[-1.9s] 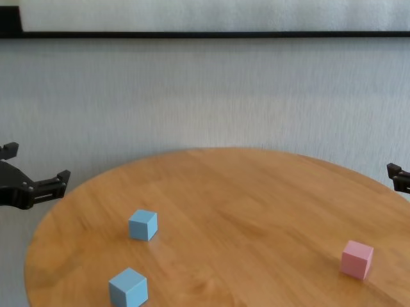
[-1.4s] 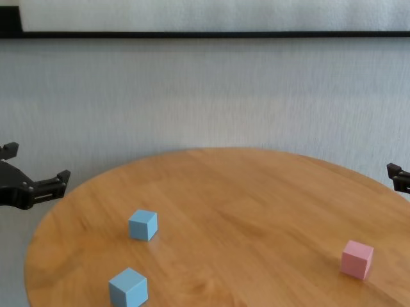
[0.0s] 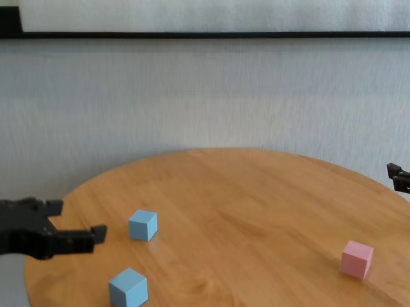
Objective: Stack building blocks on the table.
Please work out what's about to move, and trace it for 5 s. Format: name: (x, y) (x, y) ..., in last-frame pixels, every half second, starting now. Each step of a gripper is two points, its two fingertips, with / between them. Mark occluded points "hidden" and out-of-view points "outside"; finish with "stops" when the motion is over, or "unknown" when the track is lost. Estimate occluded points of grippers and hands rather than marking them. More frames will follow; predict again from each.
robot's left gripper: (62, 199)/(102, 222) (87, 229)/(125, 256) (104, 250)/(140, 281) (104, 253)/(140, 284) (102, 250)/(139, 279) (105, 252)/(143, 279) (106, 250)/(145, 275) (104, 250)/(144, 272) (106, 257)/(145, 277) (107, 259)/(146, 280) (110, 260)/(148, 282)

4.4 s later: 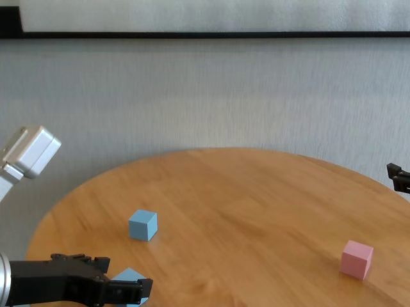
light blue cube: (128, 289) (128, 289) (128, 289) (128, 289) (128, 289) (128, 289) (128, 289) (129, 288) (133, 286) (146, 281) (173, 266)
robot's left gripper: (107, 259)/(146, 279) (109, 260)/(148, 281) (113, 260)/(151, 282) (117, 261)/(154, 286) (119, 262)/(154, 290) (120, 262)/(154, 291) (123, 264)/(152, 288) (128, 268)/(147, 284) (134, 266)/(148, 278) (149, 259)/(162, 272) (177, 246)/(188, 261)

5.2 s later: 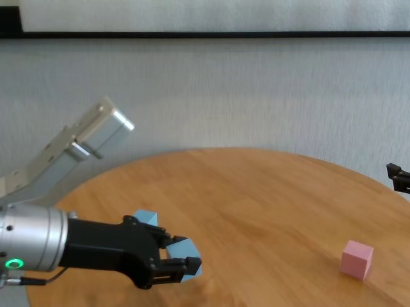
light blue cube: (184, 260) (201, 263) (218, 266) (235, 269) (235, 271) (236, 276) (238, 280) stops
robot's left gripper: (189, 243)/(199, 258) (215, 245)/(225, 262) (232, 248)/(242, 264) (238, 249)/(248, 263) (239, 252)/(249, 268) (239, 250)/(251, 269) (230, 228)/(251, 256) (192, 177)/(222, 203) (123, 110)/(160, 128) (75, 84)/(113, 97) (83, 104)/(118, 117)

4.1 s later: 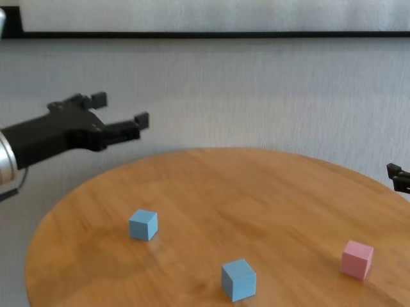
robot's left gripper: (109, 100)/(147, 117) (74, 86)/(111, 99) (88, 109)/(121, 123) (103, 125)/(135, 141) (106, 127)/(139, 142) stops
robot's right gripper: (386, 168)/outside (386, 168)/outside (386, 168)/outside (385, 168)/outside (376, 188)/outside (359, 214)/(396, 192) (349, 240)/(382, 217) (341, 255)/(374, 232) (333, 257)/(366, 236) (330, 255)/(363, 234) (333, 252)/(360, 236)

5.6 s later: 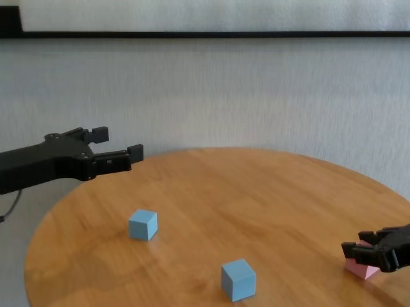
pink cube: (362, 259) (362, 259) (358, 255) (327, 231) (279, 225) (254, 242) (248, 252) (244, 257) (239, 256) stops
robot's right gripper: (341, 248)/(355, 239) (342, 247)/(354, 240) (335, 239)/(346, 232) (303, 219)/(314, 210) (259, 218)/(271, 209) (233, 234)/(246, 224) (224, 245)/(237, 234) (221, 249)/(233, 238) (216, 248)/(229, 237) stops

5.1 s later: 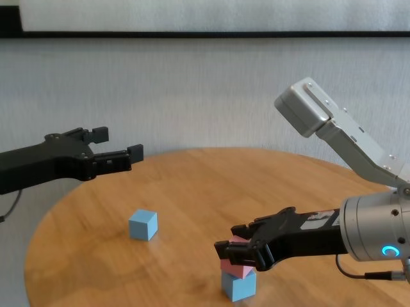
robot's left gripper: (108, 127)/(140, 143) (108, 127)/(140, 143) (108, 127)/(140, 143) (108, 127)/(140, 143) (108, 127)/(140, 143) (108, 127)/(140, 143) (108, 127)/(140, 143) (108, 127)/(140, 143) (109, 132)/(142, 146) (106, 155)/(141, 166) (109, 178)/(144, 191)
robot's right gripper: (215, 249)/(227, 238) (215, 249)/(227, 237) (210, 252)/(230, 234) (207, 251)/(238, 223) (222, 218)/(257, 191) (256, 158)/(296, 139) (289, 127)/(333, 115) (303, 132)/(349, 122) (304, 140)/(349, 127) stops

